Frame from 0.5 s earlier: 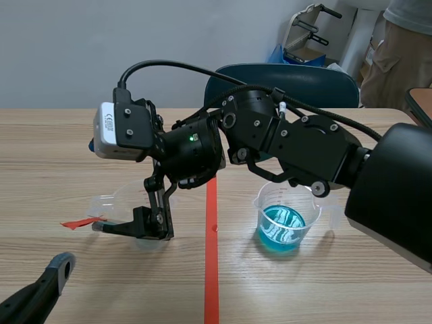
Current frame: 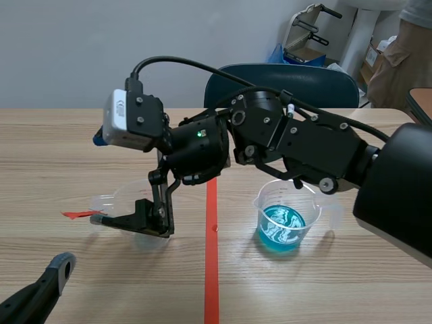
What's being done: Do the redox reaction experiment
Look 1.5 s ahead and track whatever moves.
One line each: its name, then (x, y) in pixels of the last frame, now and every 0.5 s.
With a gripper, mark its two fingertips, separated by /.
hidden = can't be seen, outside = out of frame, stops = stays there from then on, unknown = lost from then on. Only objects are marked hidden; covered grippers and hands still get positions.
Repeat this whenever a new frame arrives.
metal spoon with red tape: (115, 221) (119, 229) stops
robot's left gripper: outside/(58, 255) outside/(58, 255) outside/(46, 258) outside/(33, 183)
robot's right gripper: (95, 211)/(99, 140) (169, 207)/(193, 139) (277, 196)/(325, 135) (334, 185)/(391, 133)

